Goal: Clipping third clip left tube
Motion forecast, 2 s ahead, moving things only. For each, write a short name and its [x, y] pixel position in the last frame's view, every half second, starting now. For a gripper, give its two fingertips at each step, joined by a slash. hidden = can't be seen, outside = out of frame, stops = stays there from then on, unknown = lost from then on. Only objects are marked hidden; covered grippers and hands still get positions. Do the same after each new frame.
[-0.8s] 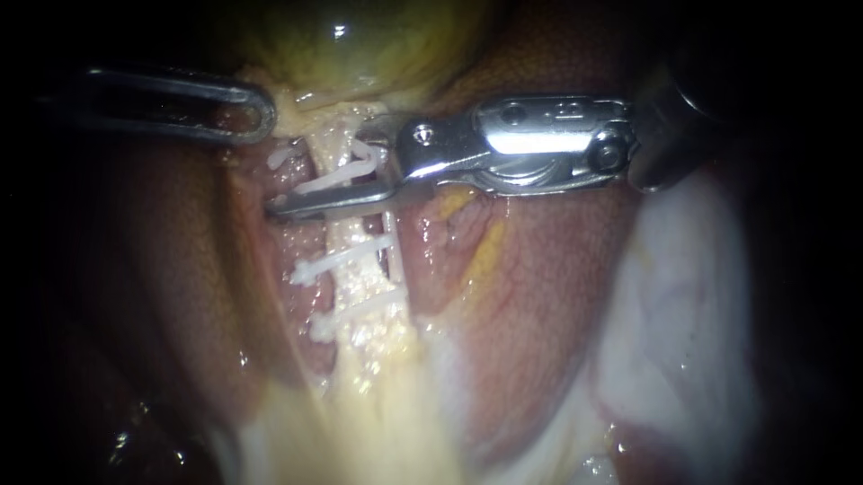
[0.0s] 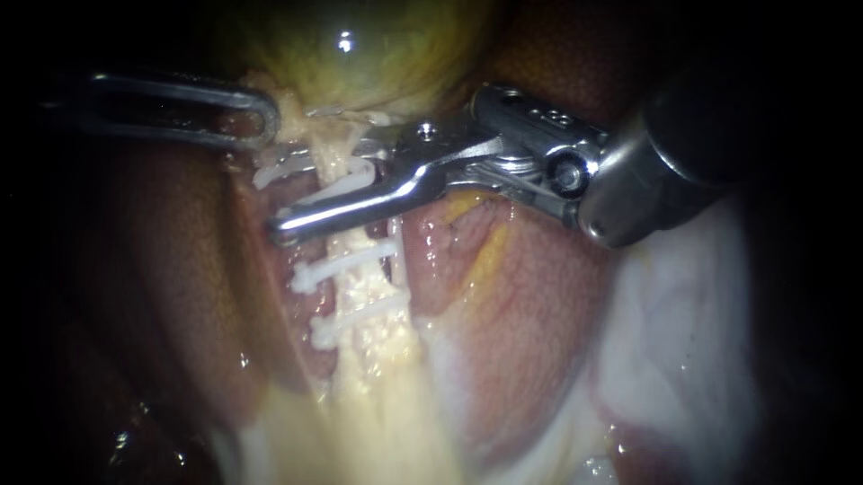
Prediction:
white plastic surgical clip: [318, 183] [314, 182] [310, 181] [305, 181] [301, 181]
right gripper (clip applier): [274, 234]/[258, 164] [262, 226]/[251, 179] [251, 218]/[245, 193] [246, 218]/[240, 193] [241, 217]/[235, 194]

